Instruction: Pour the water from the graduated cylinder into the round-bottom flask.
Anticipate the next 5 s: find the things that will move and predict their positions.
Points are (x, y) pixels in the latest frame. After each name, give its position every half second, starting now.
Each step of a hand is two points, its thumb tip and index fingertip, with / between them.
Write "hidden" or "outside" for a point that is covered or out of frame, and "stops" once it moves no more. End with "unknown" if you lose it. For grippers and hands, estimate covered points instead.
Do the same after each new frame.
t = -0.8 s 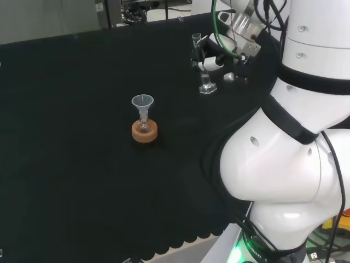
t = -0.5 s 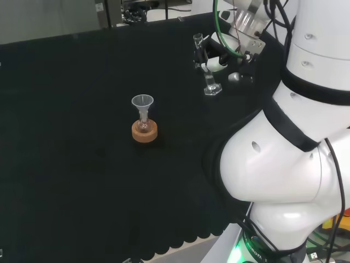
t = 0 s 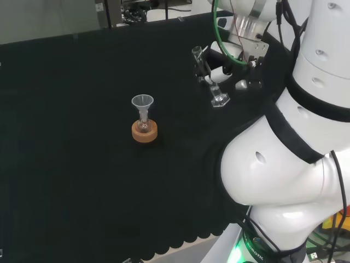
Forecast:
clear glass graduated cylinder: (209, 77) (201, 87) (193, 97) (187, 103) (184, 105) (183, 104) (183, 102) (184, 102) (185, 101) (184, 99) (184, 98)
white and black robot hand: (199, 80)/(196, 67) (191, 91)/(187, 78) (183, 101)/(177, 89) (177, 108)/(170, 97) (174, 111)/(166, 100) (174, 112)/(166, 101) (175, 111)/(165, 100) (177, 111)/(166, 101) (178, 111)/(167, 101) (178, 109)/(166, 99) (178, 107)/(166, 98)

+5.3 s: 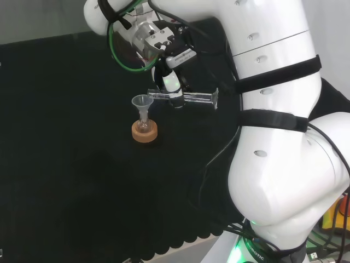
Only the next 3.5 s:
white and black robot hand: (178, 106)/(166, 97) (178, 105)/(166, 96) (179, 104)/(166, 96) (178, 102)/(165, 94) (176, 102)/(164, 93) (176, 103)/(164, 94) (175, 103)/(164, 92) (175, 100)/(165, 89)

